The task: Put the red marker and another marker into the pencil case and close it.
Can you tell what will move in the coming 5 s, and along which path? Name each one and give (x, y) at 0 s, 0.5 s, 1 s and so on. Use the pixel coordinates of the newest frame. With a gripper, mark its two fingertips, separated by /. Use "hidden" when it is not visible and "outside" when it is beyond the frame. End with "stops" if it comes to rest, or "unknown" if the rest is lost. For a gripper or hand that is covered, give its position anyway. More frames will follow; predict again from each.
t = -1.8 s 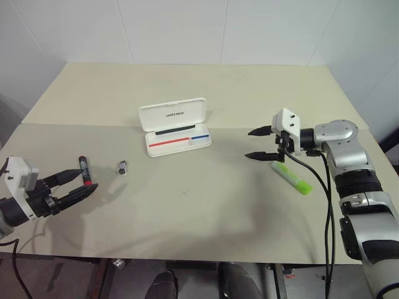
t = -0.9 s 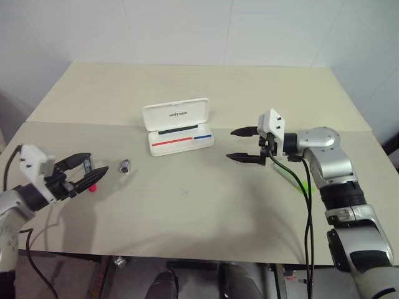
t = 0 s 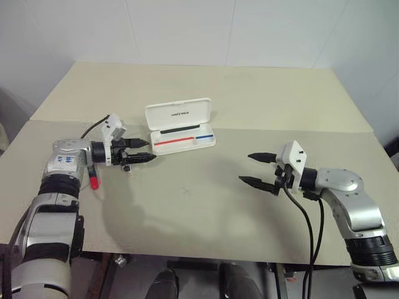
white pencil case: (180, 126) (180, 126) (180, 126) (179, 126) (176, 124) (175, 120) (185, 127) (198, 150) (205, 168) (206, 173) (207, 172)
left gripper: (150, 143)/(156, 156) (161, 147)/(166, 163) (164, 142)/(171, 161) (165, 145)/(170, 156) (166, 148)/(168, 152) (166, 145)/(168, 150) (169, 154)/(172, 160) (178, 177)/(180, 182) (184, 193)/(185, 198) (186, 195)/(185, 208) (189, 190)/(187, 215)
right gripper: (247, 156)/(238, 177) (256, 156)/(245, 177) (259, 156)/(247, 176) (260, 155)/(248, 176) (260, 154)/(248, 174) (261, 151)/(249, 172) (267, 148)/(257, 171) (272, 147)/(263, 170) (273, 147)/(264, 169) (273, 151)/(264, 173) (271, 153)/(263, 176)

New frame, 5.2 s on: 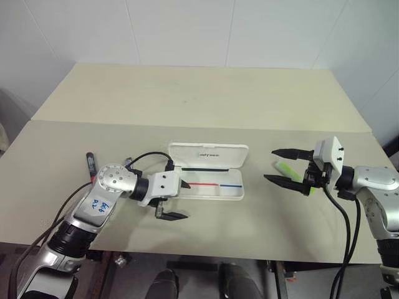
black marker with red cap: (94, 171) (94, 171) hidden hidden (90, 171) (83, 173) (82, 137) (122, 125) (198, 158) (208, 166) (210, 171)
left gripper: (191, 188)/(188, 217) (193, 158)/(201, 189) (103, 152)/(129, 154) (71, 171)/(102, 163) (75, 183)/(99, 181) (80, 178)/(90, 176) (78, 138)/(87, 138) (119, 124)/(127, 127) (195, 155)/(199, 164) (205, 163)/(207, 172) (209, 166)/(211, 173)
right gripper: (271, 152)/(263, 175) (267, 152)/(261, 176) (259, 136)/(254, 159) (255, 130)/(250, 153) (255, 131)/(250, 153) (256, 131)/(251, 154) (256, 135)/(251, 158) (256, 141)/(251, 166) (262, 144)/(256, 168) (269, 145)/(262, 168) (271, 146)/(262, 168)

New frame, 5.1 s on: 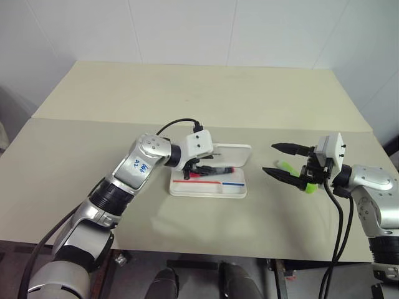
black marker with red cap: (211, 172) (215, 180) (215, 179) (206, 176) (206, 179) stops
green highlighter: (295, 177) (295, 177) (293, 176) (293, 176) (293, 176) (293, 176) (293, 176) (293, 176) (293, 176) (293, 174) (286, 156)
left gripper: (211, 167)/(212, 173) (219, 158)/(221, 173) (215, 158)/(218, 173) (206, 164)/(207, 176) (209, 168)/(210, 173) (218, 169)/(220, 177) (219, 160)/(223, 179) (201, 152)/(209, 184) (176, 159)/(184, 197) (151, 165)/(157, 203) (144, 161)/(150, 199)
right gripper: (271, 146)/(262, 168) (272, 146)/(262, 169) (275, 143)/(265, 163) (273, 142)/(263, 163) (273, 142)/(263, 163) (273, 143)/(263, 164) (275, 146)/(266, 165) (283, 148)/(272, 166) (288, 156)/(277, 171) (289, 163)/(279, 176) (284, 146)/(276, 155)

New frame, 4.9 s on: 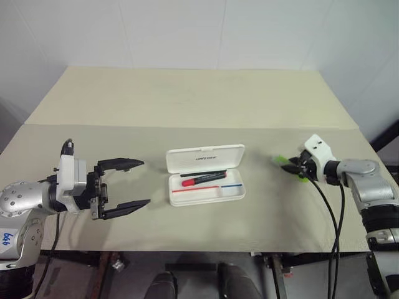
green highlighter: (291, 169) (269, 107) (237, 145) (204, 190) (186, 196) (192, 186) (193, 193) (193, 199) stops
left gripper: (144, 163)/(151, 201) (143, 156)/(149, 195) (142, 156)/(149, 194) (141, 160)/(150, 197) (136, 167)/(147, 204) (133, 166)/(145, 202) (133, 164)/(145, 201) (132, 162)/(144, 199) (121, 158)/(137, 184) (108, 154)/(129, 166) (105, 153)/(130, 153)
right gripper: (289, 159)/(281, 167) (265, 94)/(257, 105) (226, 136)/(224, 153) (191, 182)/(196, 199) (178, 191)/(180, 204) (184, 181)/(186, 194) (186, 182)/(188, 200) (188, 181)/(190, 206) (193, 175)/(196, 201) (199, 167)/(203, 196) (204, 161)/(209, 191)

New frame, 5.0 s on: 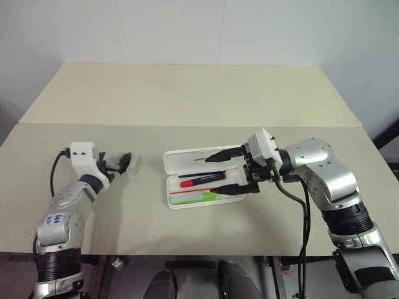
small dark eraser in a sleeve: (123, 166) (125, 165) (125, 163) (115, 127) (161, 95) (226, 139) (238, 178) (242, 180) (235, 189) stops
left gripper: (105, 153)/(130, 153) (118, 163)/(142, 163) (122, 161)/(130, 159) (110, 125)/(119, 125) (160, 92)/(168, 98) (225, 136)/(231, 144) (238, 176)/(241, 182) (242, 176)/(246, 183) (237, 182)/(243, 194) (233, 166)/(244, 187) (226, 126)/(235, 139)
right gripper: (204, 161)/(209, 191) (213, 154)/(215, 183) (234, 149)/(236, 178) (250, 158)/(253, 183) (260, 163)/(262, 186) (265, 167)/(266, 189) (263, 168)/(264, 190) (263, 169)/(263, 191) (263, 169)/(262, 191) (264, 166)/(263, 189) (266, 157)/(265, 179)

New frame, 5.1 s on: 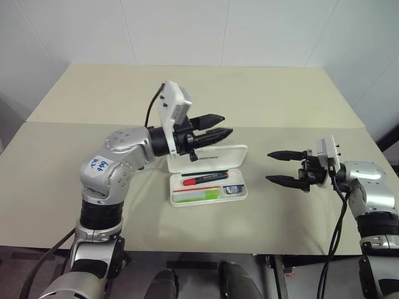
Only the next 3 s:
white pencil case: (208, 175) (206, 175) (205, 176) (206, 184) stops
left gripper: (225, 118)/(233, 130) (197, 125)/(199, 130) (163, 140)/(165, 143) (181, 166)/(182, 169) (184, 183)/(185, 186) (185, 190)/(185, 192) (189, 181)/(190, 183)
right gripper: (267, 155)/(266, 177) (265, 146)/(263, 168) (264, 138)/(263, 159) (281, 120)/(280, 141) (284, 129)/(285, 154) (295, 134)/(297, 158) (291, 130)/(292, 154)

